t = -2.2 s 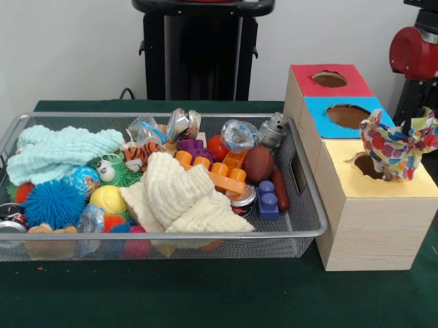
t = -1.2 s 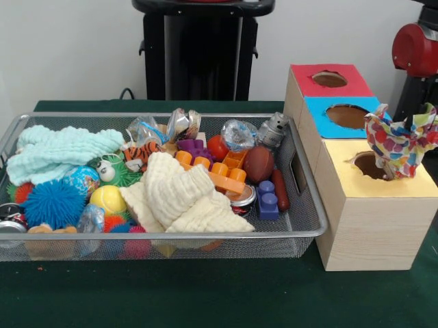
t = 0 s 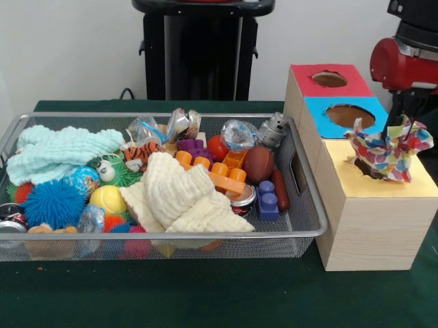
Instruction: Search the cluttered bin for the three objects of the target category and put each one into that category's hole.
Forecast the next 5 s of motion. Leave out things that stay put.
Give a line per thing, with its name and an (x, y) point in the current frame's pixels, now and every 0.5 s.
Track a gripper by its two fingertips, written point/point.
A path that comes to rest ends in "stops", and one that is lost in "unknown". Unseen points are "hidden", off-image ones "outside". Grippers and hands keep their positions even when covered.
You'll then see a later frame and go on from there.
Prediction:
colorful polka-dot cloth: (389, 149) (381, 156) (374, 159) (373, 161) (376, 162) (378, 162) (381, 165) (382, 170) (382, 173) (383, 174) hidden
gripper: (392, 141)/(392, 141) (382, 152)/(382, 152) (373, 163)/(373, 163) (365, 172)/(365, 172) (368, 175)/(368, 175) (370, 176)/(370, 176) (372, 176)/(372, 176) (361, 191)/(361, 191) (357, 197)/(357, 197) (358, 198)/(358, 198) (358, 200)/(358, 200)

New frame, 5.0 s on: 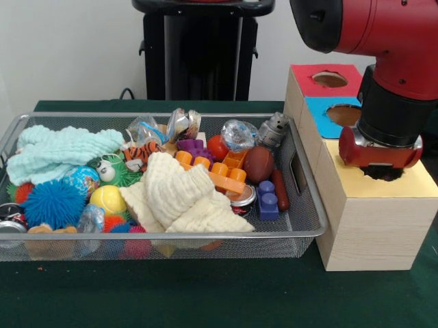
gripper: (358, 200)/(358, 200) (358, 200)/(358, 200) (358, 200)/(358, 200) (371, 201)/(352, 201) (371, 201)/(352, 201) (359, 202)/(359, 202) (359, 202)/(359, 202) (360, 201)/(360, 201) (367, 195)/(367, 195) (381, 189)/(381, 189) (377, 184)/(377, 184)

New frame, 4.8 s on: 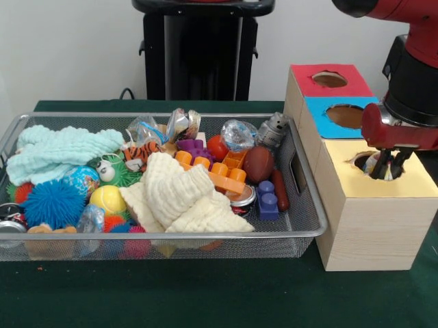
colorful polka-dot cloth: (380, 169) (380, 169) (381, 167) (387, 156) (387, 141) (390, 139) (386, 138) (375, 142) (376, 146) (386, 146) (391, 146)
gripper: (378, 185)/(378, 185) (378, 184)/(378, 184) (380, 173)/(380, 173) (389, 150)/(389, 150) (396, 133)/(396, 133) (398, 129)/(398, 129) (394, 129)/(394, 129) (375, 134)/(375, 134) (378, 141)/(378, 141) (397, 144)/(397, 144) (399, 144)/(399, 144)

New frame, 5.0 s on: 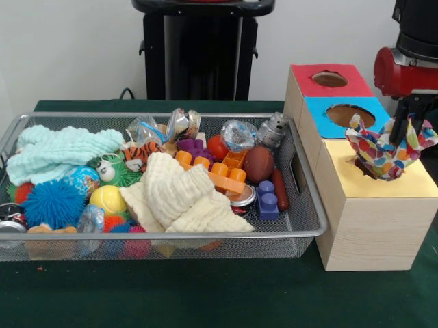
colorful polka-dot cloth: (391, 146) (388, 147) (383, 148) (383, 159) (383, 159) (377, 160) (376, 160) (378, 159) (382, 160) (387, 176) (387, 178)
gripper: (399, 144)/(399, 144) (395, 145)/(395, 145) (401, 145)/(385, 145) (407, 145)/(377, 145) (407, 145)/(377, 145) (396, 145)/(387, 145) (392, 145)/(392, 145) (401, 145)/(383, 145) (406, 145)/(377, 145) (417, 140)/(387, 140) (425, 135)/(394, 134)

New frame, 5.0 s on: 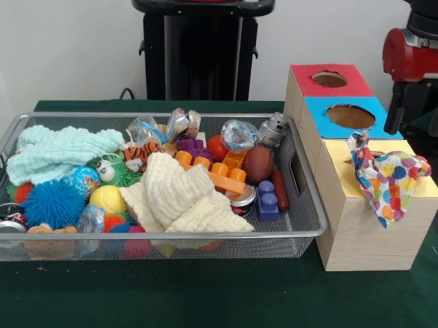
gripper: (425, 135)/(394, 134) (423, 135)/(396, 134) (409, 135)/(409, 135) (408, 136)/(408, 136) (416, 150)/(416, 150) (414, 160)/(414, 160) (405, 170)/(405, 170) (385, 177)/(385, 177) (378, 175)/(378, 175) (369, 173)/(369, 173) (356, 173)/(356, 173)

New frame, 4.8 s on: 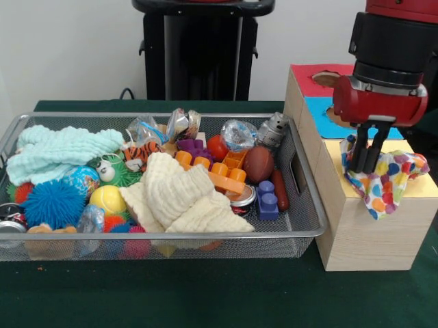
colorful polka-dot cloth: (381, 175) (389, 169) (401, 161) (394, 162) (389, 163) stops
gripper: (359, 172)/(359, 172) (361, 170)/(361, 170) (381, 159)/(381, 159) (374, 171)/(374, 171) (370, 180)/(370, 180) (370, 180)/(370, 180) (363, 177)/(363, 177) (352, 172)/(352, 172) (365, 165)/(365, 165) (386, 144)/(386, 144) (397, 136)/(397, 136)

